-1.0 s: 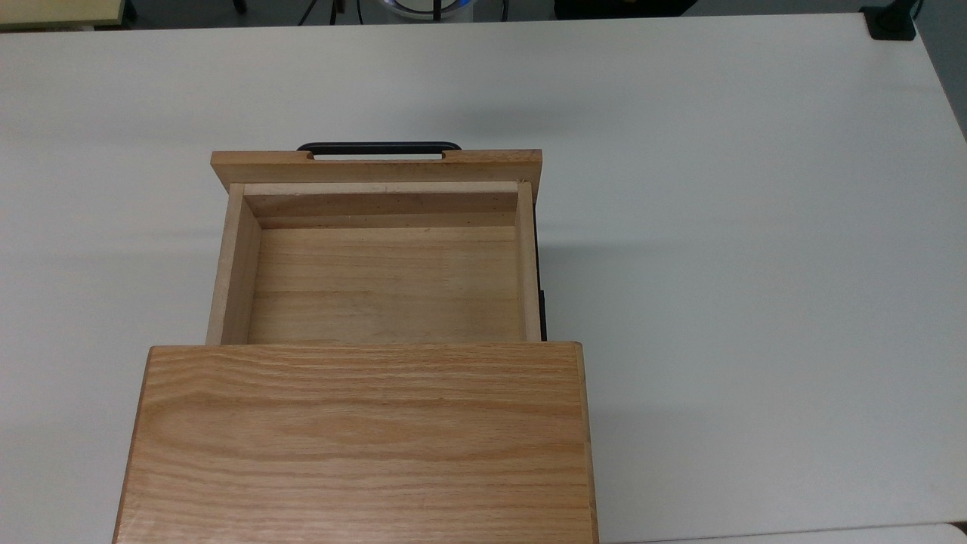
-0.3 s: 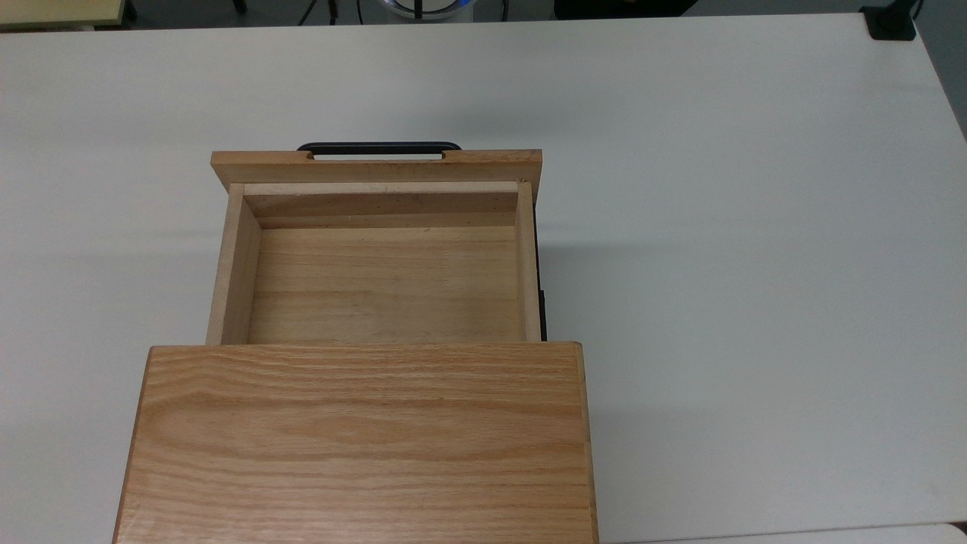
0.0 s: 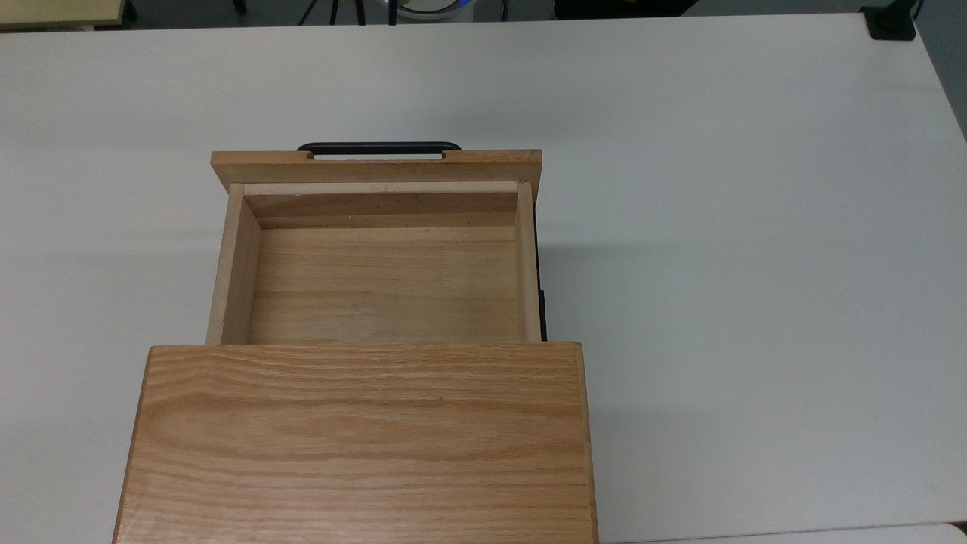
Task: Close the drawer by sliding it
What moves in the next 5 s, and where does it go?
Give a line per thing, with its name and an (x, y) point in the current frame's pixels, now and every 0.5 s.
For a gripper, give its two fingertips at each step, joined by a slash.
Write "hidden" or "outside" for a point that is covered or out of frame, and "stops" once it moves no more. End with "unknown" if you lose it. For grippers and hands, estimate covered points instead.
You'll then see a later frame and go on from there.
wooden drawer with black handle: (379, 274) (379, 274) (379, 274) (378, 310) (374, 401) (372, 468) stops
gripper: (366, 22)/(392, 22) (383, 71)/(386, 71) (384, 124)/(387, 124) (378, 192)/(379, 192) (364, 283)/(365, 283) (360, 362)/(360, 362) (360, 362)/(361, 362) (377, 264)/(378, 264) (382, 108)/(383, 108) (383, 15)/(401, 15) (345, 11)/(427, 11)

